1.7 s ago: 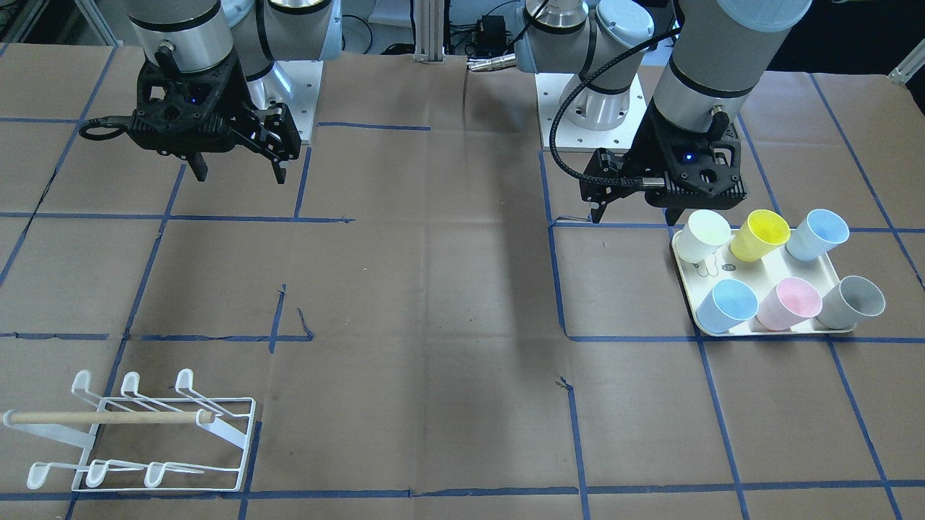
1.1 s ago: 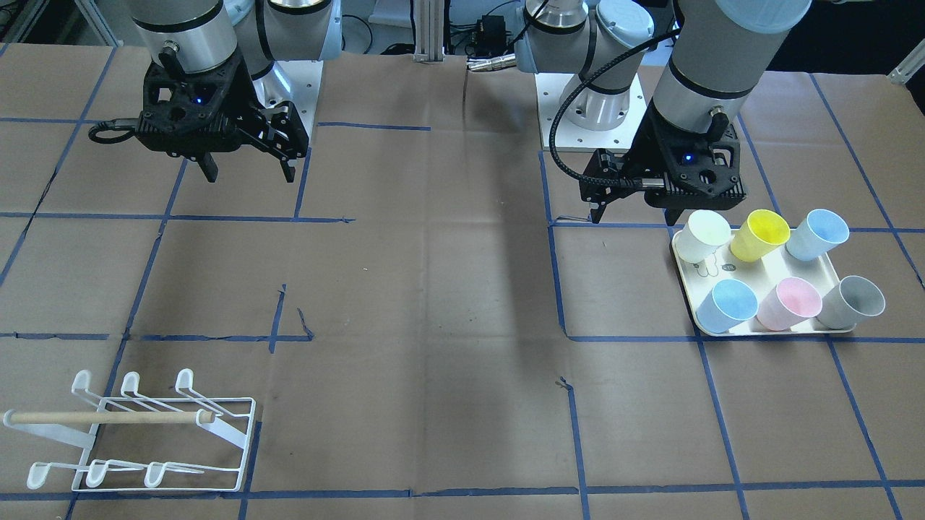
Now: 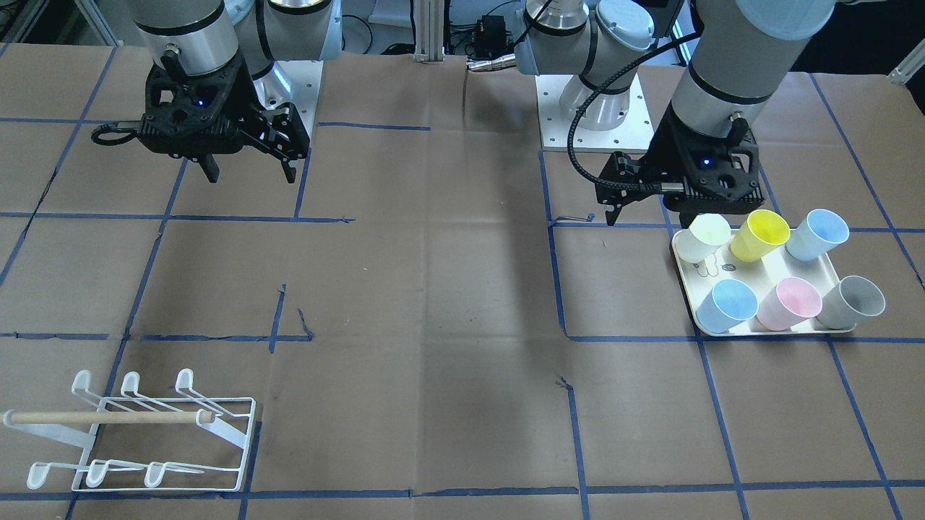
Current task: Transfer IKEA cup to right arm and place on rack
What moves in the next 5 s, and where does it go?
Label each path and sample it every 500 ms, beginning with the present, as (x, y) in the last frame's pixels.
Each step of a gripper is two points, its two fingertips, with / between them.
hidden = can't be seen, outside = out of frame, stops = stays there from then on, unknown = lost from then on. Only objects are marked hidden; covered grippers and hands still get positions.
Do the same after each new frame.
light blue cup: (726, 305) (726, 305) (726, 305) (726, 305) (726, 305) (726, 305) (728, 305) (729, 306) (746, 307) (774, 307) (784, 317)
robot's left gripper: (679, 223)/(612, 221) (766, 236)/(703, 233) (804, 249)/(744, 247) (775, 272)/(720, 274) (747, 293)/(697, 296) (731, 293)/(683, 295) (732, 294)/(685, 296) (724, 296)/(699, 297) (723, 295)/(722, 295) (757, 298)/(756, 298) (774, 292)/(773, 292)
robot's right gripper: (290, 179)/(221, 179) (290, 179)/(221, 179) (290, 179)/(221, 179) (290, 179)/(221, 180) (290, 180)/(221, 180) (291, 180)/(221, 180) (291, 180)/(221, 180) (291, 180)/(221, 180) (292, 181)/(223, 181) (292, 181)/(223, 181) (310, 201)/(243, 204)

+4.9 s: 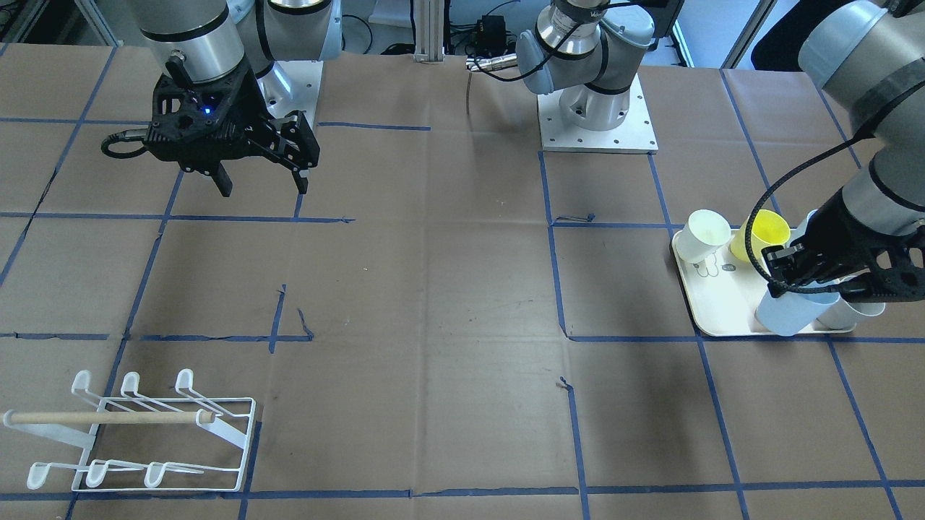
light blue cup: (793, 308) (761, 340) (718, 356) (647, 334) (575, 312) (516, 305) (485, 296) (478, 287) stops
robot's left gripper: (774, 292)/(772, 292) (758, 308)/(756, 308) (695, 337)/(693, 336) (606, 307)/(605, 305) (546, 276)/(545, 274) (499, 277)/(498, 275) (474, 266)/(473, 265) stops
robot's right gripper: (302, 190)/(234, 192) (327, 229)/(269, 227) (342, 242)/(298, 243) (352, 254)/(329, 257) (359, 259)/(358, 264) (381, 263)/(384, 269) (404, 257)/(403, 264) (424, 253)/(420, 260) (447, 256)/(438, 262) (464, 272)/(452, 276) (472, 284)/(459, 287)

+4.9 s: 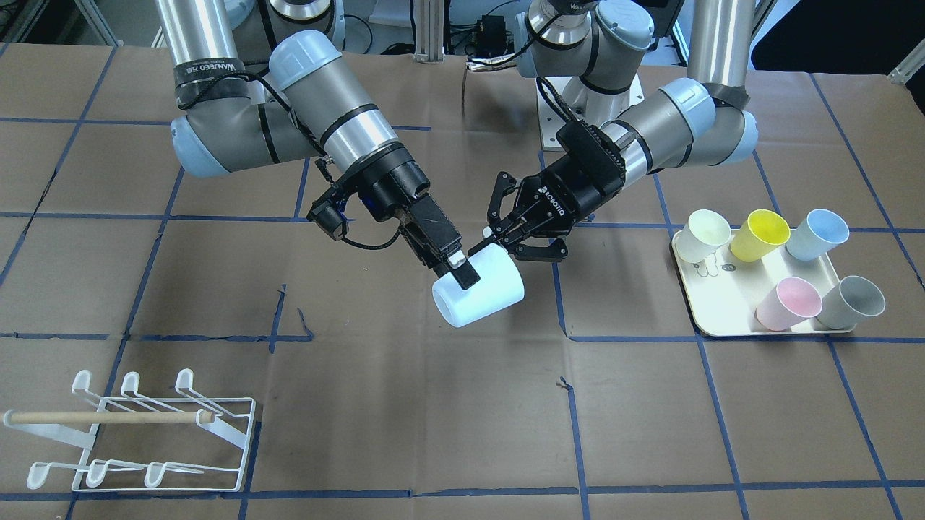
light blue cup: (478, 286) (478, 286) (478, 286) (479, 286) (479, 284) (480, 283) (480, 282) (436, 310) (347, 359) (262, 407) (182, 454)
robot's left gripper: (471, 260)/(470, 258) (471, 260)/(469, 258) (471, 260)/(470, 258) (471, 261)/(470, 259) (471, 260)/(470, 259) (482, 271)/(462, 244) (508, 281)/(464, 223) (573, 310)/(519, 257) (642, 344)/(579, 310) (694, 341)/(628, 328) (700, 279)/(630, 277)
robot's right gripper: (470, 282)/(457, 285) (474, 289)/(460, 290) (478, 300)/(464, 300) (479, 305)/(465, 304) (481, 310)/(470, 309) (481, 309)/(470, 308) (481, 309)/(470, 308) (450, 329)/(437, 330) (350, 381)/(332, 384) (283, 434)/(235, 439) (173, 500)/(105, 504)

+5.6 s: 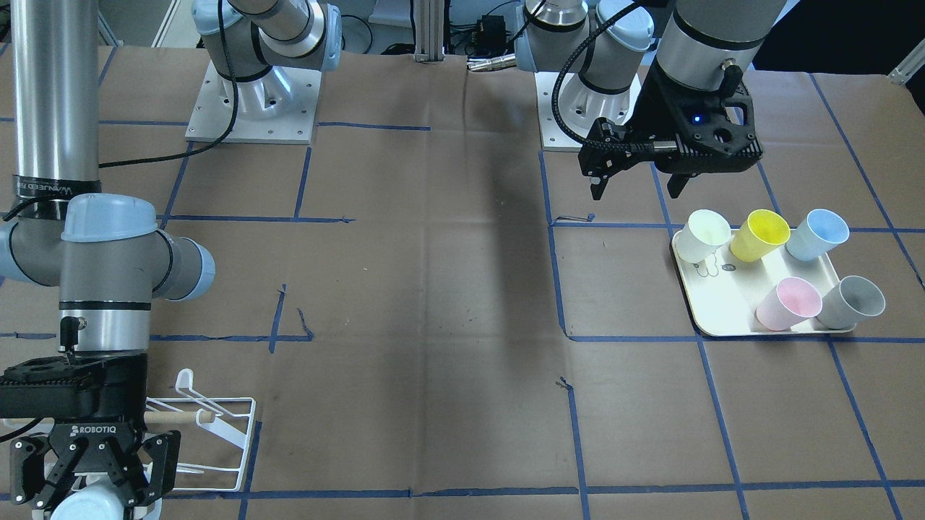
light blue cup: (91, 507) (102, 500) (113, 494) (124, 487) (132, 481) (139, 475) stops
robot's left gripper: (669, 195)/(599, 197) (679, 173)/(611, 177) (726, 155)/(667, 158) (739, 173)/(689, 175) (743, 191)/(695, 193) (736, 215)/(690, 216) (718, 229)/(673, 229) (707, 232)/(661, 230) (707, 232)/(661, 230) (702, 232)/(668, 232) (691, 231)/(689, 231)
robot's right gripper: outside outside outside (158, 511)/(97, 513) (172, 495)/(113, 497) (172, 495)/(114, 496) (172, 495)/(114, 496) (172, 495)/(114, 496) (172, 495)/(114, 496) (172, 495)/(114, 496) (182, 483)/(111, 484)

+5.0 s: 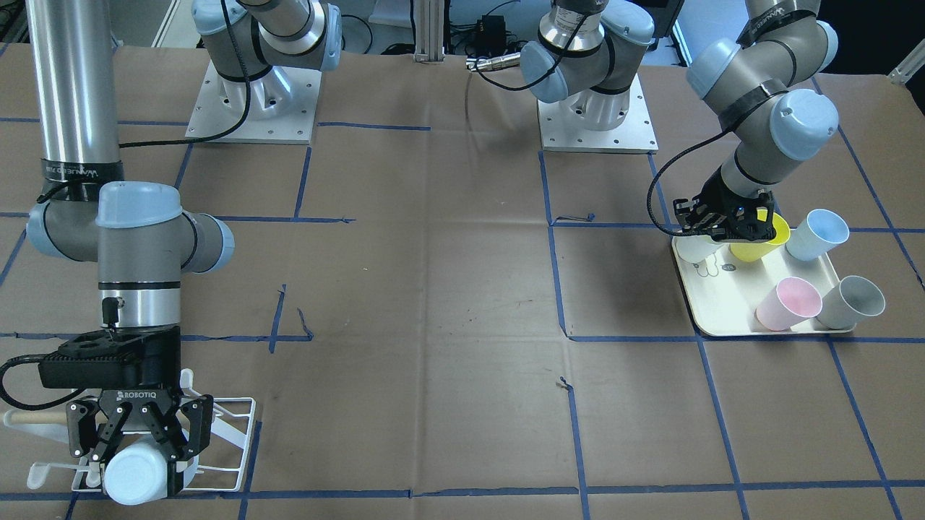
light blue cup: (142, 471) (154, 478) (166, 486) stops
white cup: (702, 238) (714, 241) (726, 243) (741, 247) (758, 252) (774, 256) (774, 295) (727, 320) (662, 337) (598, 338) (535, 317)
robot's left gripper: (691, 231)/(689, 231) (694, 231)/(693, 231) (722, 233)/(721, 233) (740, 229)/(739, 229) (743, 230)/(742, 230) (765, 250)/(764, 250) (759, 280)/(758, 280) (731, 318)/(730, 317) (654, 313)/(653, 311) (586, 303)/(585, 302) (534, 292)/(533, 290)
robot's right gripper: (182, 483)/(111, 484) (188, 477)/(109, 478) (188, 476)/(109, 478) (165, 464)/(77, 466) (157, 447)/(61, 451) (240, 420)/(147, 432) (311, 366)/(245, 380) (325, 325)/(295, 337) (334, 305)/(335, 316) (344, 301)/(354, 309) (397, 297)/(399, 302)

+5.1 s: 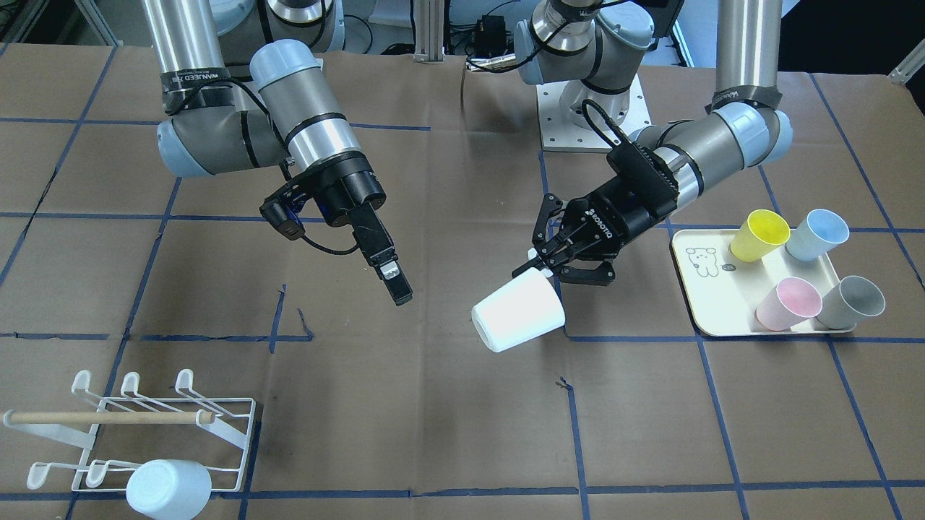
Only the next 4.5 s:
white cup: (517, 311) (493, 296) (468, 282) stops
robot's left gripper: (519, 284)/(518, 282) (493, 266)/(492, 265) (469, 253)/(468, 252) (467, 253)/(466, 251) (467, 252)/(466, 251) (467, 252)/(466, 251) (467, 251)/(466, 250) (467, 251)/(466, 250) (467, 250)/(466, 249) (477, 262)/(460, 235)
robot's right gripper: (403, 296)/(405, 301) (413, 293)/(418, 294) (436, 284)/(438, 285) (447, 284)/(447, 283) (464, 292)/(460, 290) (467, 291)/(462, 288) (469, 291)/(463, 289) (471, 293)/(464, 291) stops

